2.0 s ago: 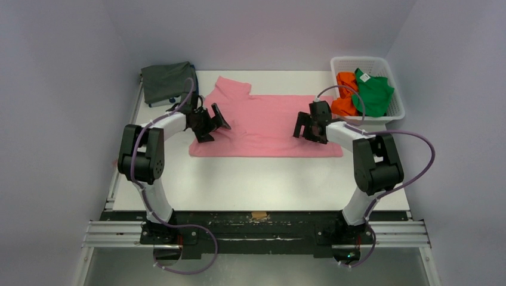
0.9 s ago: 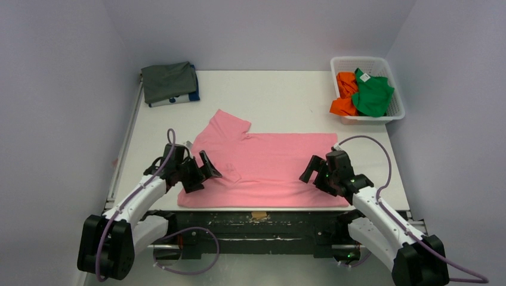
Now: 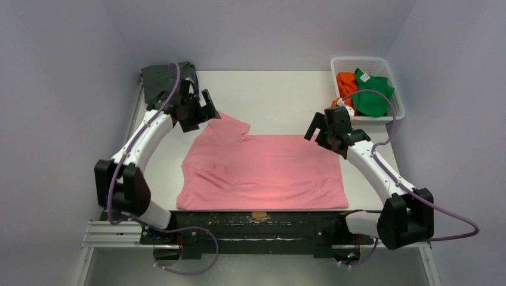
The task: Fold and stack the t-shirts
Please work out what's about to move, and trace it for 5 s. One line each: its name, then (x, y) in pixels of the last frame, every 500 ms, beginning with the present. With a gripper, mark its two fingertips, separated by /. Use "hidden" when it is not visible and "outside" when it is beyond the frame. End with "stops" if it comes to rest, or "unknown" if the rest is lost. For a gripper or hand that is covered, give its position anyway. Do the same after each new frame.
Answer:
robot's left gripper: (199, 127)/(218, 118) (211, 102)/(228, 95) (217, 111)/(232, 102) (219, 120)/(227, 117) (219, 117)/(223, 116) (223, 116)/(223, 116) (223, 111)/(223, 111) (224, 115)/(224, 115) (226, 117)/(226, 117) (221, 137)/(221, 137) (213, 153)/(213, 153)
robot's right gripper: (308, 135)/(328, 144) (316, 133)/(334, 143) (316, 132)/(334, 141) (316, 131)/(333, 140) (316, 131)/(333, 140) (323, 123)/(338, 131) (329, 130)/(338, 135) (331, 136)/(333, 137) (328, 134)/(328, 134) (329, 140)/(329, 140) (333, 148)/(333, 148)

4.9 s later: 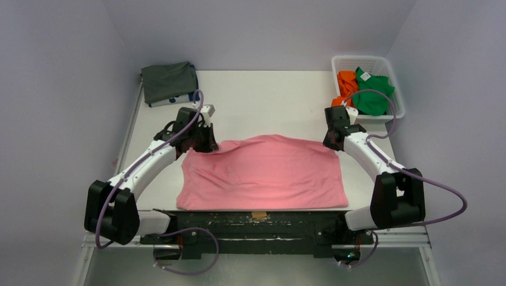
pink t-shirt: (263, 175) (263, 179) (263, 182) (263, 183) (263, 183) (263, 183) (263, 183) (263, 183) (272, 169) (278, 153) (280, 149)
robot's left gripper: (217, 148)/(217, 148) (207, 158)/(207, 158) (202, 164)/(202, 164) (198, 184)/(202, 183) (200, 174)/(219, 167) (218, 167)/(236, 161) (231, 187)/(248, 187) (221, 184)/(240, 184) (218, 174)/(236, 166) (246, 118)/(262, 110) (267, 95)/(276, 85)
robot's right gripper: (332, 145)/(332, 145) (340, 148)/(340, 148) (341, 150)/(341, 150) (336, 164)/(341, 167) (333, 146)/(348, 156) (325, 144)/(342, 152) (328, 146)/(345, 153) (321, 144)/(340, 150) (291, 163)/(308, 161) (288, 152)/(305, 151) (294, 159)/(312, 158)

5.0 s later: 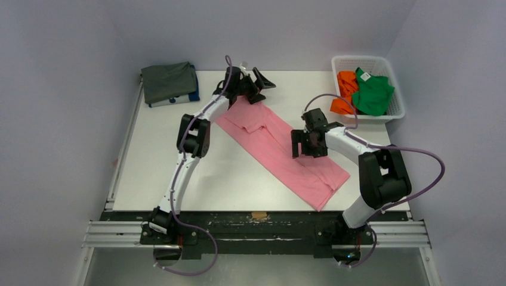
pink t-shirt: (280, 149) (272, 147) (251, 156) (251, 159) (259, 153) (272, 137) (275, 133) (275, 133) (275, 133) (274, 138) (272, 144)
robot's left gripper: (267, 95)/(276, 85) (255, 70)/(268, 62) (228, 102)/(245, 95) (189, 135)/(208, 123) (185, 166)/(203, 154) (195, 155)/(213, 143) (221, 154)/(240, 148) (231, 179)/(248, 176) (242, 188)/(251, 188) (249, 190)/(249, 190) (235, 200)/(235, 200)
robot's right gripper: (294, 156)/(311, 156) (272, 172)/(289, 171) (234, 193)/(251, 184) (236, 134)/(255, 127) (231, 124)/(248, 116) (255, 100)/(273, 97) (264, 92)/(282, 91) (270, 120)/(289, 117) (288, 175)/(303, 177) (288, 188)/(296, 190) (293, 206)/(293, 206)

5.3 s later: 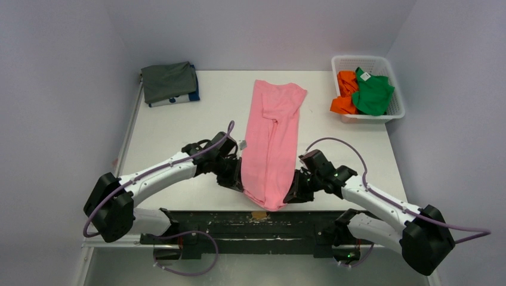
pink t-shirt: (272, 143) (273, 130) (273, 125) (273, 121) (273, 121) (273, 121) (273, 121) (273, 121) (270, 125) (263, 136) (263, 132)
robot's left gripper: (242, 189)/(242, 189) (250, 150)/(250, 150) (251, 128)/(251, 128) (252, 118)/(252, 118) (241, 105)/(256, 97) (231, 144)/(247, 137) (239, 156)/(248, 154) (242, 153)/(246, 152) (241, 160)/(241, 160) (235, 155)/(235, 155) (239, 116)/(239, 116)
robot's right gripper: (285, 201)/(285, 201) (287, 158)/(287, 158) (296, 136)/(296, 136) (295, 123)/(295, 123) (297, 102)/(303, 108) (298, 143)/(306, 149) (292, 158)/(298, 161) (292, 161)/(295, 162) (291, 168)/(291, 168) (294, 156)/(294, 156) (296, 123)/(296, 123)

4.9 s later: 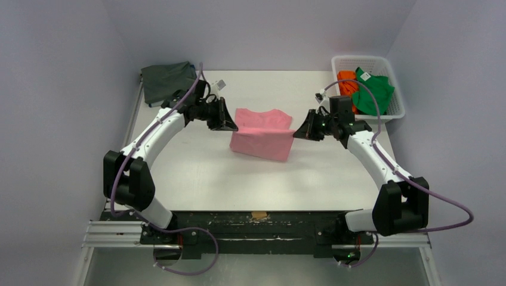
pink t-shirt: (263, 134) (264, 125) (263, 122) (263, 122) (263, 122) (262, 123) (262, 127) (265, 137) (267, 139) stops
robot's left gripper: (237, 129)/(237, 129) (240, 105)/(240, 105) (240, 99)/(240, 99) (233, 100)/(248, 92) (230, 109)/(246, 102) (232, 119)/(247, 111) (233, 129)/(249, 121) (236, 133)/(253, 127) (242, 139)/(257, 133) (249, 141)/(255, 139) (249, 140)/(249, 140)
robot's right gripper: (294, 135)/(294, 135) (296, 110)/(296, 110) (293, 102)/(293, 102) (288, 95)/(298, 97) (262, 117)/(271, 118) (257, 137)/(264, 140) (256, 147)/(264, 145) (260, 161)/(269, 157) (258, 151)/(267, 147) (267, 141)/(277, 137) (270, 139)/(281, 137)

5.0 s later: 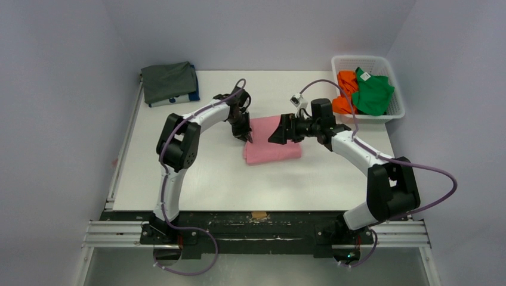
pink t-shirt: (272, 139) (249, 119) (212, 95) (193, 74) (189, 70) (176, 70) (170, 74) (166, 79) stops
robot's left gripper: (251, 141)/(251, 141) (230, 109)/(230, 109) (199, 84)/(199, 84) (184, 63)/(184, 63) (174, 54)/(174, 54) (156, 54)/(156, 54) (149, 62)/(149, 62) (133, 72)/(150, 60) (156, 64)/(172, 53) (192, 84)/(202, 70) (203, 83)/(212, 69)
robot's right gripper: (269, 140)/(280, 137) (281, 130)/(296, 128) (288, 124)/(306, 123) (290, 124)/(308, 124) (290, 125)/(308, 126) (289, 124)/(307, 124) (290, 123)/(308, 124) (291, 124)/(309, 125) (294, 123)/(313, 125) stops

